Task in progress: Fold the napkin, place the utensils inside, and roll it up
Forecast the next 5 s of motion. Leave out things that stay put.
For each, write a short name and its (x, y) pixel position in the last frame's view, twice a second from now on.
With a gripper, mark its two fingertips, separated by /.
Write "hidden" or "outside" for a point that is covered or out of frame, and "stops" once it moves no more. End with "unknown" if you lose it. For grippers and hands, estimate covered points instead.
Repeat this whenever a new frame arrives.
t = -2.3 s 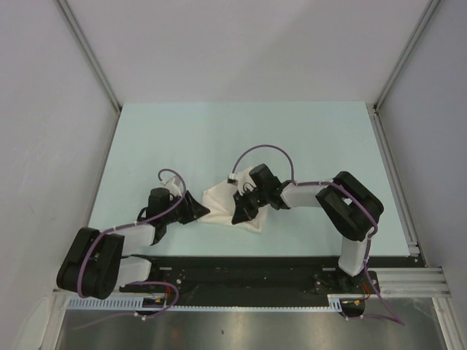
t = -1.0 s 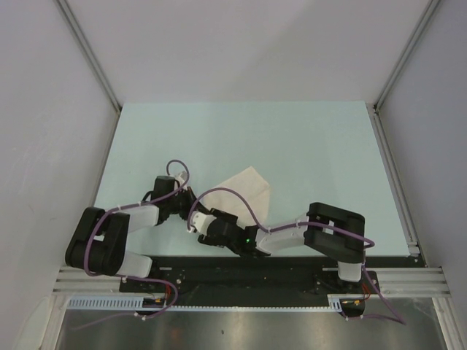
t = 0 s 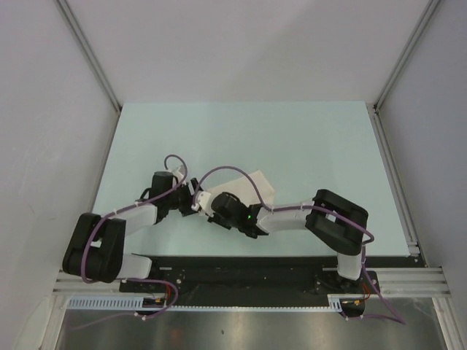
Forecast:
robot's left gripper: (202, 208)/(214, 202) (187, 208)/(201, 202) (202, 209)/(215, 208) (207, 202)/(215, 202) (215, 201)/(215, 201) (218, 198)/(218, 198) (218, 198)/(218, 198) (218, 198)/(218, 198) (218, 198)/(218, 198) (219, 197)/(219, 197) (221, 195)/(221, 195)
robot's right gripper: (220, 215)/(220, 215) (223, 215)/(223, 215) (225, 214)/(225, 214) (225, 214)/(225, 214) (226, 213)/(226, 213) (236, 213)/(246, 209) (248, 223)/(261, 213) (251, 227)/(264, 216) (254, 223)/(262, 217) (254, 223)/(259, 219) (244, 228)/(257, 216)

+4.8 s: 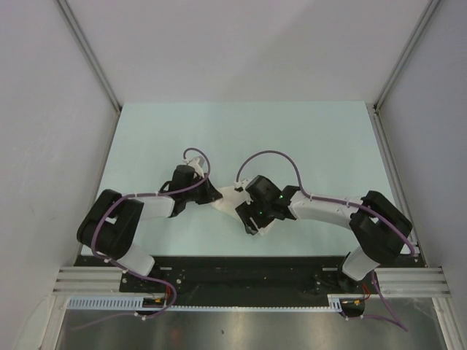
robot's left gripper: (220, 196)/(220, 196) (222, 195)/(222, 195) (222, 194)/(223, 194) (198, 195)/(215, 191) (204, 204)/(217, 201) (214, 205)/(214, 205) (215, 204)/(215, 204) (216, 204)/(216, 204) (213, 204)/(218, 202) (198, 191)/(213, 186) (204, 200)/(215, 198)
robot's right gripper: (247, 231)/(260, 221) (236, 224)/(247, 209) (238, 216)/(243, 210) (236, 220)/(238, 218) (235, 222)/(237, 221) (234, 223)/(240, 218) (224, 219)/(234, 204) (227, 224)/(233, 211) (231, 215)/(236, 206) (234, 213)/(236, 210) (234, 213)/(236, 211)

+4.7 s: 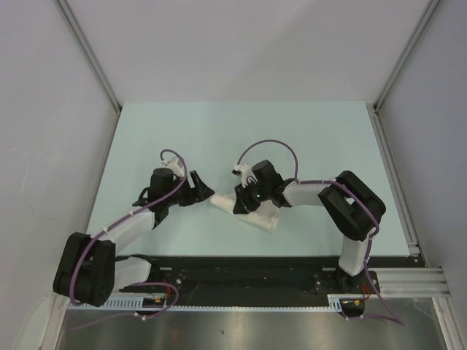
robot's left gripper: (198, 195)/(213, 191) (207, 197)/(217, 195) (219, 200)/(220, 200) (225, 197)/(225, 197) (226, 197)/(226, 197) (222, 195)/(232, 194) (208, 188)/(224, 187) (210, 199)/(223, 198) (217, 199)/(221, 199) (221, 199)/(221, 199) (222, 199)/(222, 199)
robot's right gripper: (234, 212)/(236, 210) (233, 214)/(235, 212) (232, 214)/(236, 212) (241, 211)/(254, 203) (238, 219)/(251, 203) (246, 212)/(250, 207) (246, 212)/(248, 210) (243, 214)/(245, 213) (242, 215)/(244, 213) (242, 214)/(253, 208) (238, 218)/(250, 204)

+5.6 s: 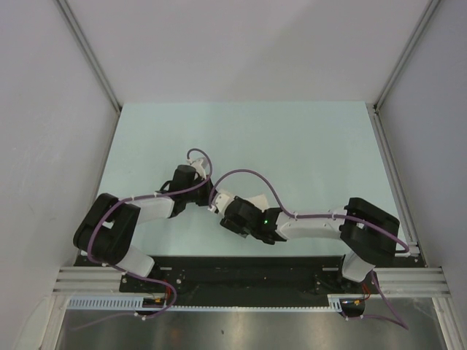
white cloth napkin: (247, 211) (248, 209) (249, 206) (250, 202) (247, 208) (243, 214) (243, 213) (244, 212) (244, 210) (244, 208) (245, 205)
robot's left gripper: (222, 198)/(222, 198) (223, 196)/(223, 196) (219, 189)/(227, 188) (204, 187)/(217, 186) (204, 194)/(217, 193) (214, 196)/(217, 196) (218, 195)/(218, 195) (220, 193)/(220, 193) (220, 192)/(220, 192) (221, 187)/(223, 187) (211, 179)/(222, 177)
robot's right gripper: (239, 223)/(246, 211) (243, 216)/(251, 205) (245, 213)/(253, 203) (245, 207)/(249, 203) (237, 216)/(239, 214) (237, 217)/(239, 216) (239, 209)/(247, 205) (231, 212)/(241, 201) (236, 217)/(244, 205) (240, 213)/(248, 201) (239, 209)/(247, 202)

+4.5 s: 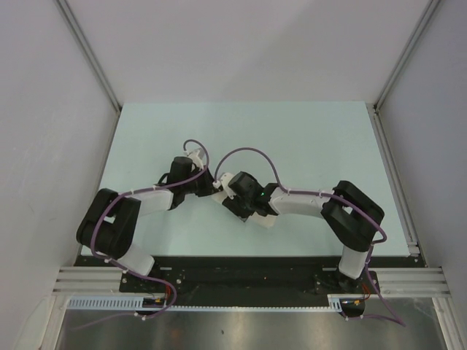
robot's left gripper: (221, 188)/(222, 188) (212, 180)/(224, 178) (211, 189)/(222, 186) (217, 190)/(223, 188) (219, 189)/(224, 187) (220, 184)/(225, 183) (214, 182)/(225, 179) (205, 174)/(217, 171) (207, 188)/(218, 184) (204, 185)/(217, 180) (166, 166)/(183, 158)
robot's right gripper: (239, 213)/(247, 202) (239, 209)/(247, 202) (238, 208)/(246, 202) (235, 209)/(249, 199) (231, 214)/(245, 196) (240, 210)/(250, 197) (243, 206)/(249, 200) (238, 208)/(243, 204) (233, 210)/(242, 204) (235, 206)/(249, 197) (271, 174)/(291, 169)

